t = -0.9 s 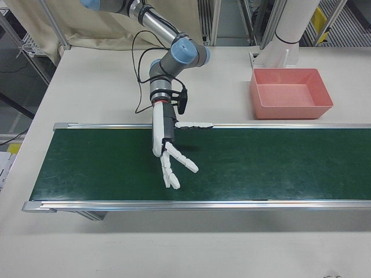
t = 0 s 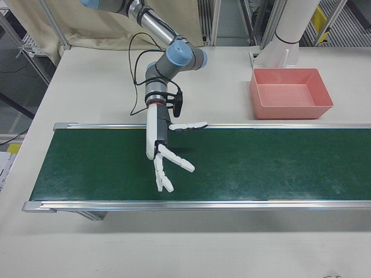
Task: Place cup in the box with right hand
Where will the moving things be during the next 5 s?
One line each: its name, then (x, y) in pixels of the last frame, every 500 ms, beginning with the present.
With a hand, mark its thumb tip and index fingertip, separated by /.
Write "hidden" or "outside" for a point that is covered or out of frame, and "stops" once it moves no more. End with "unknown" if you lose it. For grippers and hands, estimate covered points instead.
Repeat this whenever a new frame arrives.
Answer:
blue plastic cup: hidden hidden hidden hidden hidden (322, 153) (290, 153) (256, 153) (223, 153) (207, 142) (243, 108)
robot hand: (207, 124)/(194, 170) (221, 127)/(210, 172) (235, 130)/(227, 174) (238, 131)/(231, 175) (234, 131)/(224, 175) (229, 130)/(217, 176) (230, 132)/(218, 177) (230, 135)/(219, 177) (229, 137)/(218, 176) (226, 130)/(216, 164) (253, 97)/(254, 128)

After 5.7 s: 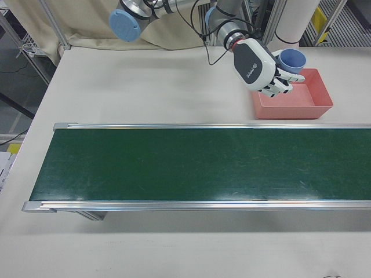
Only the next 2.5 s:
blue plastic cup: (289, 63) (295, 71) (295, 78) (278, 82) (261, 86) (261, 86)
robot hand: (289, 52)/(304, 79) (297, 57)/(311, 84) (299, 61)/(312, 88) (287, 61)/(300, 92) (270, 63)/(280, 97) (183, 84)/(173, 131)

